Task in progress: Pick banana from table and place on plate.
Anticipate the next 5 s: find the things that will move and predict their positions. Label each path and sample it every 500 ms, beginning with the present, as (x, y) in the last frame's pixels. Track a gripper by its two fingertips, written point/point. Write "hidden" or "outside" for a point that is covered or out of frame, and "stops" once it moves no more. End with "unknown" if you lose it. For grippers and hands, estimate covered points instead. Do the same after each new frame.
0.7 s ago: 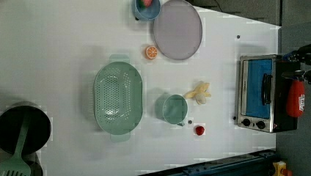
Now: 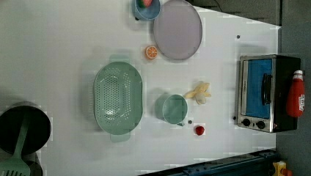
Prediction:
peeled banana: (199, 93) (199, 93) (199, 93) (199, 93) (199, 93) (200, 93) (216, 94) (245, 78) (239, 49) (214, 33) (197, 33)
black robot gripper: outside outside outside (200, 90)/(211, 105) (195, 92)/(205, 102) (192, 94)/(201, 101) (209, 95)/(219, 103) (237, 79)/(251, 88) (231, 50)/(244, 59) (208, 33)/(219, 42) (196, 27)/(208, 41)

